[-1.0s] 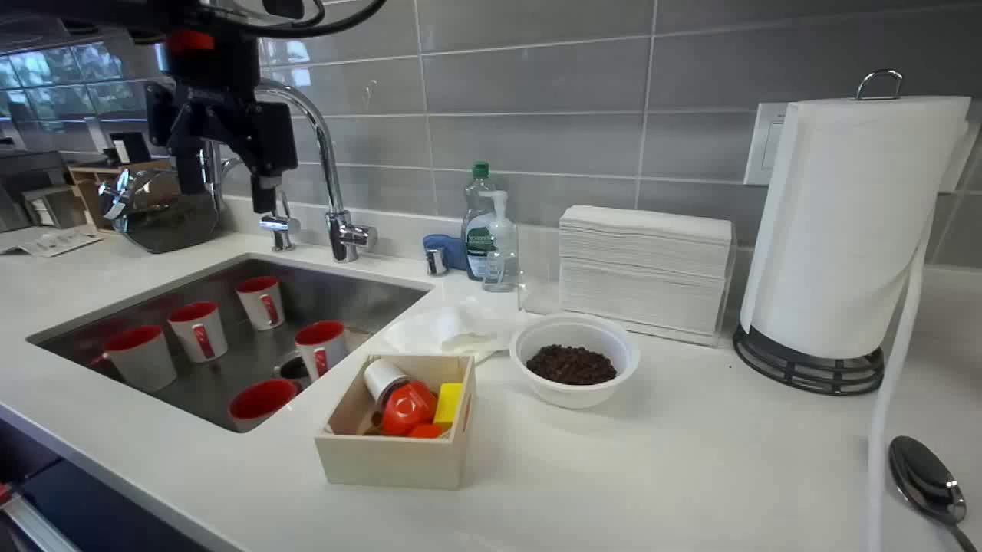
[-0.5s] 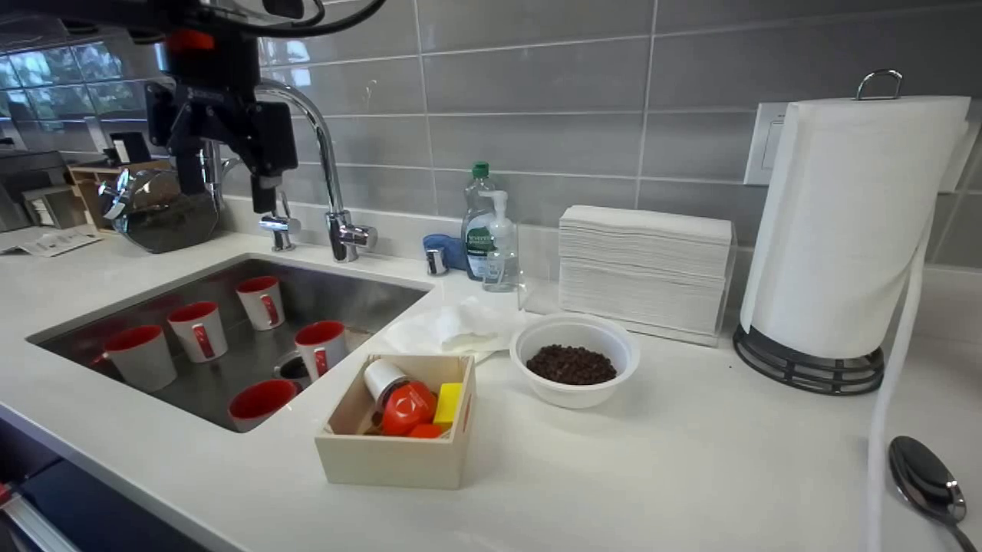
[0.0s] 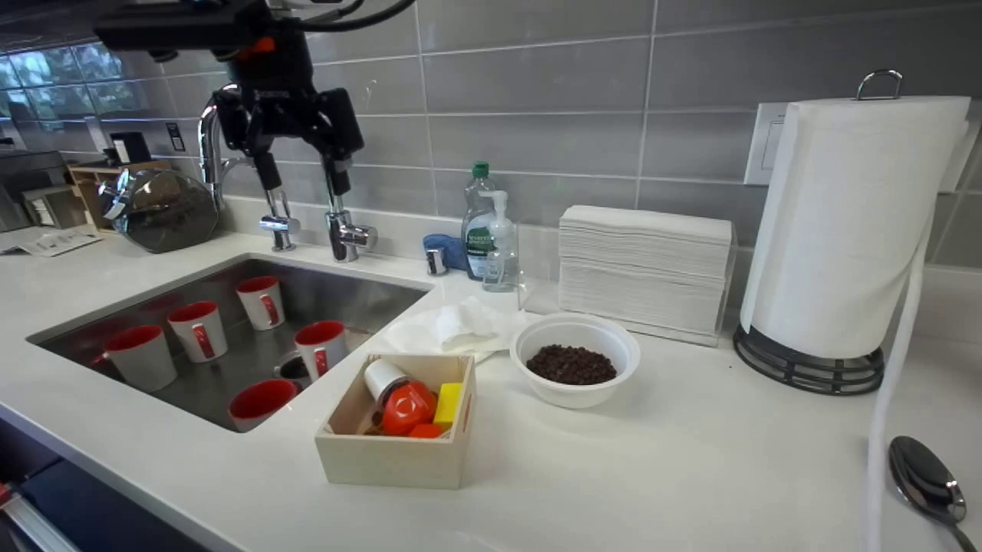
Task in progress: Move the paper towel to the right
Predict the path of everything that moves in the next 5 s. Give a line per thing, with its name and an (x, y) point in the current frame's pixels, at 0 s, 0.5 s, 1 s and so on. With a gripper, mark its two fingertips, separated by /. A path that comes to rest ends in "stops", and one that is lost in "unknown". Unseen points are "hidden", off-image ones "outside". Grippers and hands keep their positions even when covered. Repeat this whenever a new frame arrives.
crumpled white paper towel: (453, 330) (453, 330) (453, 330) (453, 330) (454, 330) (457, 326) (460, 315) (491, 279) (553, 286) (619, 370) (676, 446)
gripper: (341, 193)/(276, 189) (431, 232)/(371, 235) (477, 295)/(420, 299) (499, 323)/(444, 329) (484, 337)/(453, 340) (472, 334)/(471, 334) (462, 317)/(461, 317) (501, 276)/(500, 276) (572, 284)/(572, 284) (663, 350)/(662, 350) (677, 465)/(676, 464)

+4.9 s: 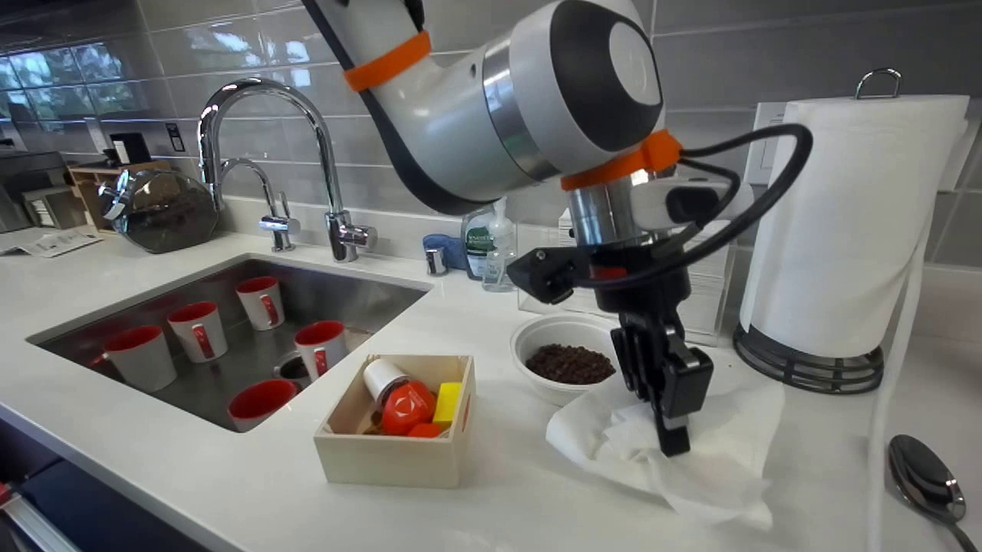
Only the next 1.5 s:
crumpled white paper towel: (675, 443) (681, 464) (687, 485) (690, 498)
gripper: (677, 446)/(676, 446) (696, 505)/(681, 486) (705, 400)/(658, 365) (596, 301)/(550, 281)

